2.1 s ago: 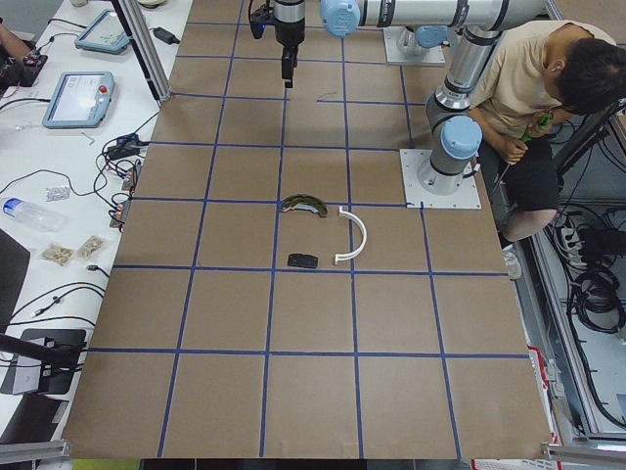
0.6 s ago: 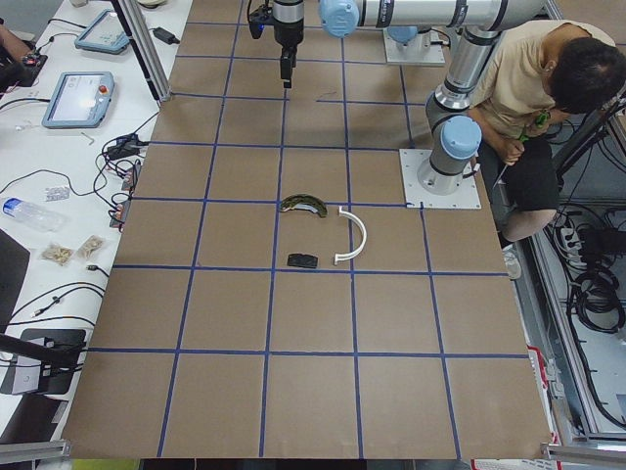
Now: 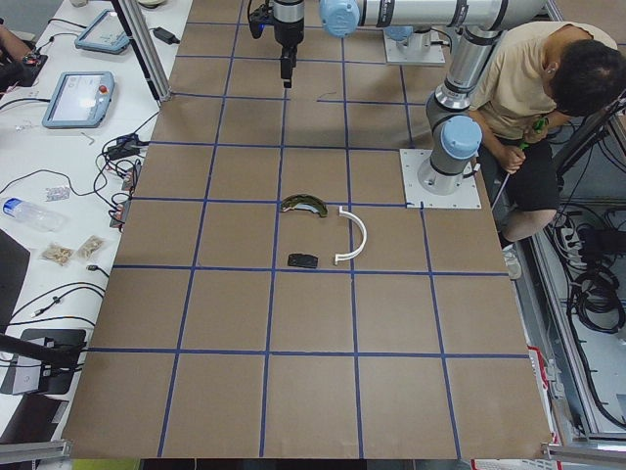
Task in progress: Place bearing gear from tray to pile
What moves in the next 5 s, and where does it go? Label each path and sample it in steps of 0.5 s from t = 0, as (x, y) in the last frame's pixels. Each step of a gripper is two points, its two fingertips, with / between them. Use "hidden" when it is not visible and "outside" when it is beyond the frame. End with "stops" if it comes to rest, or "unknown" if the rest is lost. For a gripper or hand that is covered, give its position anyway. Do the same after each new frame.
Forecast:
robot's right gripper: outside outside outside outside outside outside outside outside outside (287, 31)/(284, 28) (301, 73)/(299, 70)

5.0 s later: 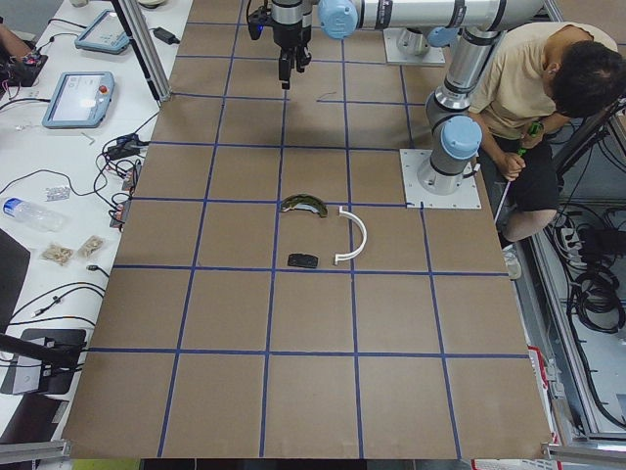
small black bearing gear: (300, 70) (305, 92) (309, 112) (309, 112) (309, 112) (309, 112) (309, 112) (309, 112) (309, 112) (309, 112) (301, 109)
robot's left gripper: (287, 90)/(291, 71) (286, 92)/(290, 73) (284, 95)/(288, 76) (288, 102)/(291, 83) (300, 104)/(301, 87) (307, 104)/(307, 88) (307, 111)/(308, 95) (308, 113)/(309, 102) (309, 116)/(309, 106) (310, 117)/(310, 109) (307, 114)/(307, 110)
robot's right gripper: (300, 71)/(298, 68) (312, 102)/(311, 99) (303, 101)/(301, 93) (273, 50)/(274, 38) (268, 5)/outside outside outside outside outside stops

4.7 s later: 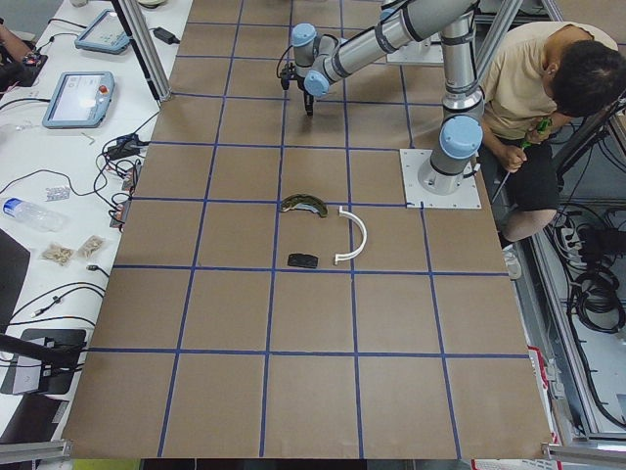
small black bearing gear: (309, 112) (296, 107) (287, 127) (282, 160) (278, 194) (287, 209) (298, 221) (301, 223) stops
small black bearing gear: hidden hidden hidden hidden hidden hidden (284, 84) (283, 84) (282, 83) (286, 93) (293, 106)
robot's left gripper: (310, 116)/(310, 112) (301, 112)/(301, 108) (272, 111)/(273, 107) (266, 158)/(267, 153) (284, 199)/(285, 193) (296, 220)/(296, 214) (304, 224)/(304, 218) (305, 227)/(305, 212) (291, 216)/(291, 192) (269, 147)/(270, 126) (277, 108)/(278, 91)
robot's right gripper: outside outside outside outside outside (264, 30)/(264, 27) (282, 82)/(282, 78) (298, 112)/(297, 107) (284, 102)/(283, 89) (279, 44)/(280, 30) outside

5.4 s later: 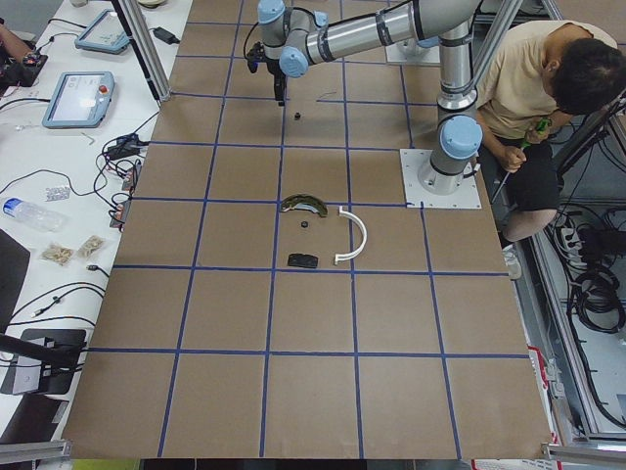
small black bearing gear: (297, 116) (297, 116) (297, 116) (297, 116) (295, 118) (276, 133) (257, 148) (264, 191) (282, 223) (294, 232) (299, 234)
robot's left gripper: (282, 106)/(283, 89) (292, 115)/(293, 98) (297, 121)/(298, 105) (298, 122)/(299, 109) (297, 119)/(298, 114) (278, 119)/(279, 114) (257, 139)/(258, 134) (270, 193)/(271, 187) (292, 223)/(293, 217) (302, 227)/(302, 220) (306, 231)/(306, 225)

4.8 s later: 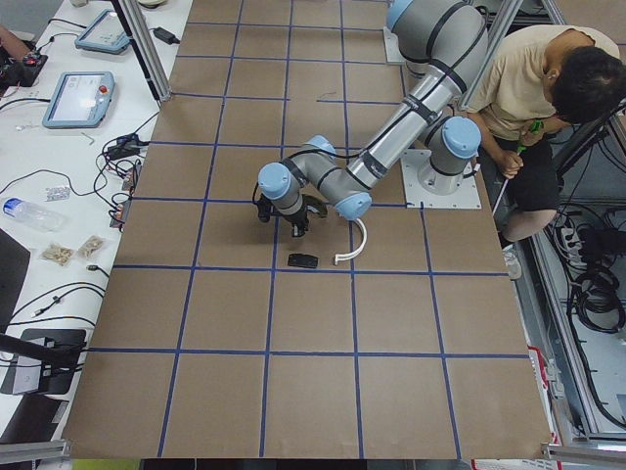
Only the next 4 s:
robot's left gripper: (306, 230)/(306, 223) (306, 234)/(306, 227) (306, 239)/(308, 224) (299, 230)/(300, 205) (281, 173)/(285, 149) (277, 122)/(283, 101) (291, 93)/(296, 73) (299, 93)/(304, 73) (301, 94)/(306, 75)

